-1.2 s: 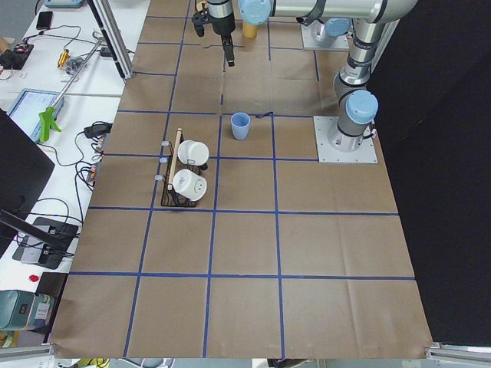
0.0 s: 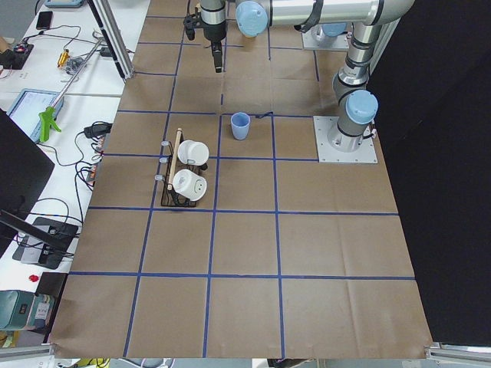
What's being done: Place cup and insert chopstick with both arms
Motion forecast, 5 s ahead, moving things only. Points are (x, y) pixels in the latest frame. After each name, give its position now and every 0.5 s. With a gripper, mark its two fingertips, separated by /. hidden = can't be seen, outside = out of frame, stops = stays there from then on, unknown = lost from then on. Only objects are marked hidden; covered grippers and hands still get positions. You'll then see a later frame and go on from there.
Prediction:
light blue cup: (240, 127) (240, 127) (240, 127) (233, 113) (226, 100) (222, 86) (222, 72) (222, 68) stops
right gripper: (219, 73)/(219, 68) (228, 98)/(228, 93) (238, 123)/(236, 117) (232, 109)/(231, 105) (224, 93)/(224, 89) (221, 78)/(221, 75) (222, 64)/(222, 61) (221, 58)/(221, 54) (219, 54)/(219, 50) (225, 59)/(225, 55) (231, 64)/(231, 60)

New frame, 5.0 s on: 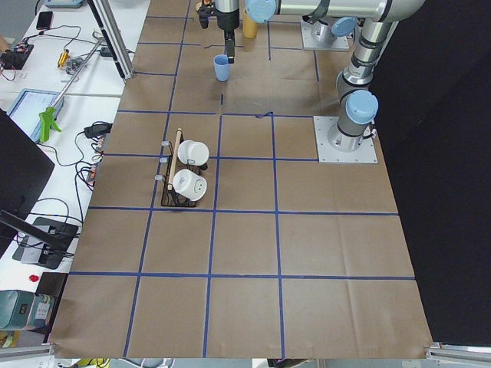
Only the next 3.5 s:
pink chopstick: hidden hidden (216, 43) (215, 49) (214, 56) stops
left gripper: outside outside (206, 29)/(205, 27) (204, 34)/(203, 31) (202, 40)/(202, 35) outside outside outside

